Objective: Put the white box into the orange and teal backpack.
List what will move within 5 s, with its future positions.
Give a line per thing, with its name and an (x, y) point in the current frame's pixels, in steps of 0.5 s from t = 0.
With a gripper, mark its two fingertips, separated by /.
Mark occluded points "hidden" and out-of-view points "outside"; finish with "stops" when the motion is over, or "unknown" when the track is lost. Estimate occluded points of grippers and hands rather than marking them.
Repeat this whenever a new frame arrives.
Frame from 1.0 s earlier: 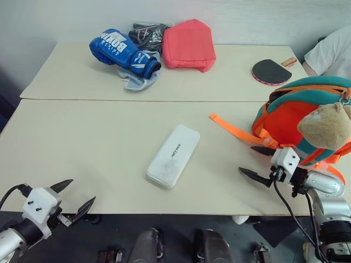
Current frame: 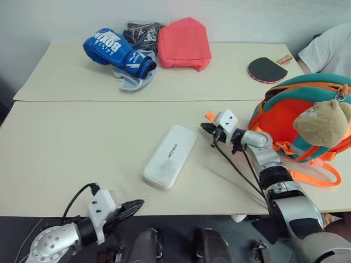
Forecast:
white box: (172, 157) (169, 163) (170, 168) (178, 168) (176, 167) (174, 168) (172, 170) (171, 171) (170, 166) (172, 151) (178, 149)
left gripper: (143, 201)/(144, 202) (136, 184)/(137, 186) (131, 169)/(133, 172) (131, 168)/(135, 173) (138, 164)/(144, 158) (141, 162)/(151, 153) (132, 168)/(143, 159) (136, 172)/(146, 164) (155, 168)/(162, 163) (157, 157)/(162, 154) (161, 158)/(165, 157)
right gripper: (200, 125)/(202, 124) (198, 139)/(199, 137) (203, 157)/(204, 155) (219, 172)/(220, 170) (217, 169)/(218, 167) (208, 165)/(208, 164) (206, 166)/(207, 165) (205, 167)/(206, 165) (208, 167)/(209, 164) (239, 173)/(247, 162) (317, 180)/(346, 168)

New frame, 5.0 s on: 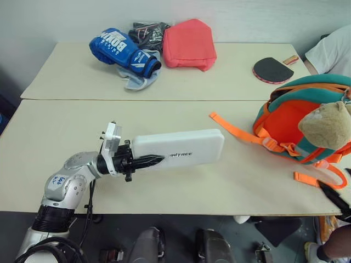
white box: (178, 149) (178, 141) (135, 96) (124, 106) (154, 109) (205, 118) (233, 117) hidden hidden hidden hidden
orange and teal backpack: (307, 121) (305, 113) (269, 111) (231, 125) (233, 122) (237, 123) (238, 124) (236, 122) (234, 118) (233, 120) (228, 114)
tan plush keychain: (325, 125) (312, 107) (218, 82) (201, 121) (218, 126) (234, 131) (234, 134) (228, 132) (222, 127) (211, 117) (161, 76)
left gripper: (161, 158)/(165, 157) (160, 151)/(164, 151) (124, 108)/(127, 107) (113, 120)/(117, 118) (137, 125)/(142, 124) (185, 125)/(189, 126) (192, 113)/(194, 126) (177, 103)/(175, 137) (224, 101)/(217, 151) (200, 104)/(203, 126) (154, 66)/(161, 74)
right gripper: (317, 180)/(346, 168) (278, 137)/(302, 125) (204, 140)/(220, 130) (220, 166)/(230, 152) (221, 160)/(231, 149) (222, 163)/(232, 152) (220, 162)/(231, 151) (218, 158)/(229, 147) (212, 153)/(223, 144) (210, 154)/(222, 144) (217, 147)/(228, 139)

